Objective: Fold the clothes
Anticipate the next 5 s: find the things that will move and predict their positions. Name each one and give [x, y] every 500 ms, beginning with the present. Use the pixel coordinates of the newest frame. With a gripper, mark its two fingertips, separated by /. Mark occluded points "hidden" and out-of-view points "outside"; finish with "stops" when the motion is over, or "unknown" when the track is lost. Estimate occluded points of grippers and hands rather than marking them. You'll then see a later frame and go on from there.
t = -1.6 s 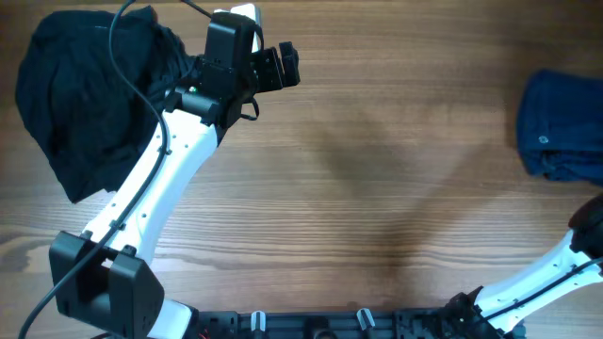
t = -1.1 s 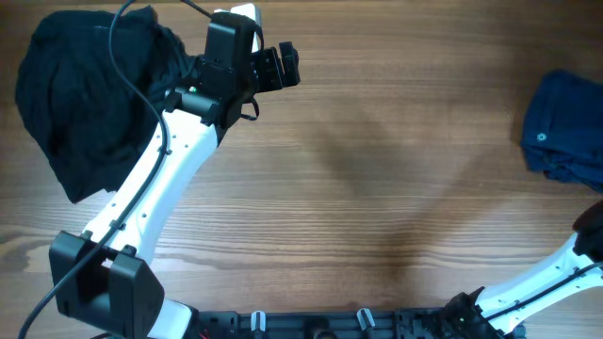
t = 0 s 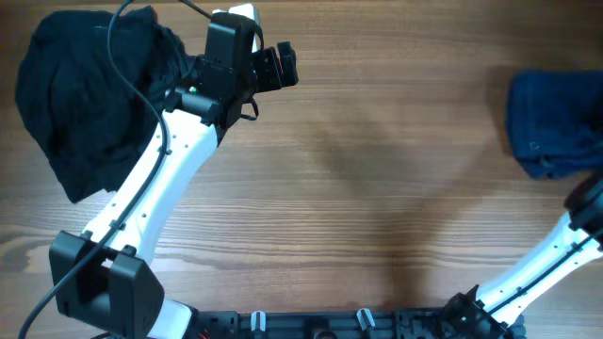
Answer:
folded blue garment: [560, 121] [553, 118] [546, 115] [541, 113] stops
robot's left gripper: [246, 63]/[292, 55] [246, 63]/[292, 55] [246, 65]/[292, 58] [246, 66]/[292, 59] [246, 66]/[292, 59] [246, 66]/[292, 59] [245, 66]/[292, 59] [204, 70]/[258, 59] [168, 111]/[221, 87] stops
robot's right gripper: [594, 106]/[595, 106] [583, 89]/[583, 90] [526, 55]/[526, 55] [474, 69]/[475, 69] [487, 65]/[488, 65] [484, 72]/[484, 72] [488, 69]/[488, 69] [487, 47]/[501, 47] [480, 48]/[539, 55] stops

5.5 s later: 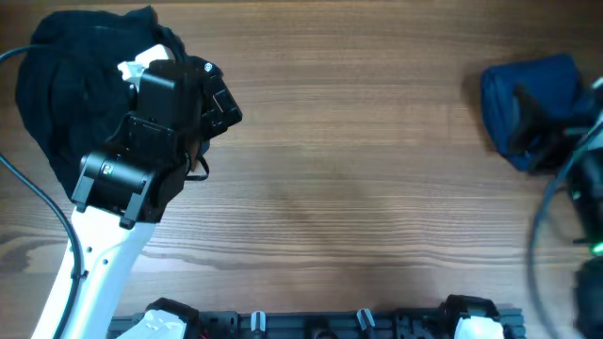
robot's left gripper: [168, 113]/[221, 89] [169, 113]/[221, 89] [169, 113]/[221, 89] [169, 113]/[221, 89] [169, 113]/[221, 89] [169, 113]/[221, 89] [169, 113]/[221, 89] [163, 118]/[216, 94] [112, 139]/[163, 117] [150, 159]/[201, 159] [167, 173]/[214, 176]
robot's right gripper: [511, 86]/[594, 78] [429, 168]/[491, 146] [420, 175]/[474, 160] [415, 179]/[464, 169] stops

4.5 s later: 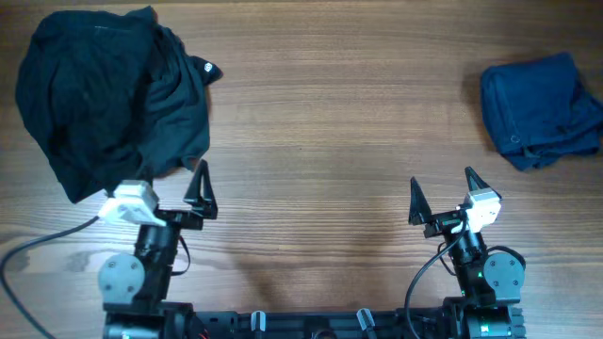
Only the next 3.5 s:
robot's left gripper: [150, 159]/[201, 159] [167, 173]/[214, 176] [165, 180]/[210, 179] stops

